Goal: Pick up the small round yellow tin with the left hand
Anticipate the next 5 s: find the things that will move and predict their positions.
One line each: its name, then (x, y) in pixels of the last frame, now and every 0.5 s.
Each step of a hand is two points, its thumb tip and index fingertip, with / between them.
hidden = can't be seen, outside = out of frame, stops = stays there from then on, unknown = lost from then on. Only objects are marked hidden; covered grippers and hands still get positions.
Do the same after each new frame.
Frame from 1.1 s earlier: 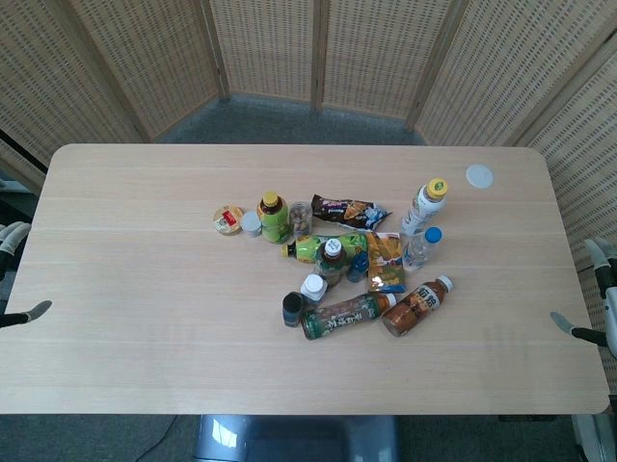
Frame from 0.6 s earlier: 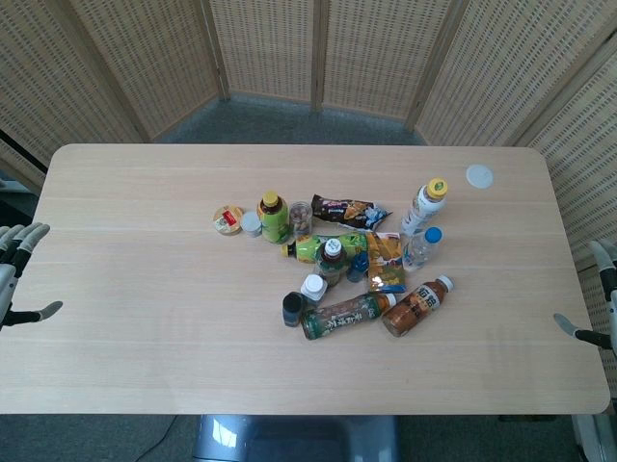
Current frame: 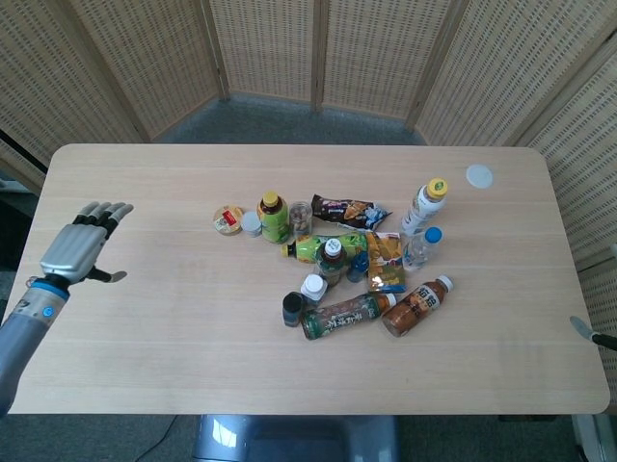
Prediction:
left robot hand: (125, 273)/(132, 207) (184, 268)/(201, 211) (208, 269)/(226, 220) (216, 279)/(236, 227) (202, 279)/(225, 222) (218, 277)/(237, 226) (204, 306)/(228, 254) (203, 298)/(226, 244) (208, 288)/(229, 234) (205, 290)/(228, 236) (204, 285)/(226, 231)
right robot hand: (571, 318)/(612, 245) (602, 325)/(615, 254) outside outside outside outside outside outside outside outside outside

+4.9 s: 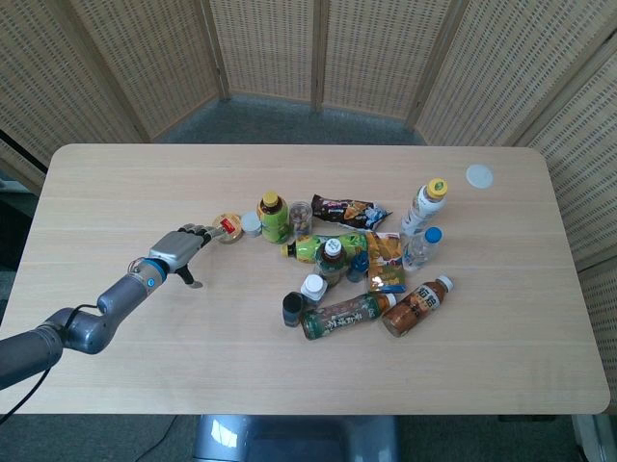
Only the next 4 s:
small round yellow tin: (227, 228) (228, 228) (219, 257) (216, 276) (216, 276) (216, 276) (215, 274) (213, 269) (206, 239)
left robot hand: (202, 285)/(225, 230) (212, 288)/(233, 237) (196, 319)/(221, 267) (195, 328)/(222, 273) (203, 308)/(228, 255) (211, 305)/(231, 257) (213, 300)/(230, 260) (215, 291)/(228, 255) (212, 260)/(221, 223)

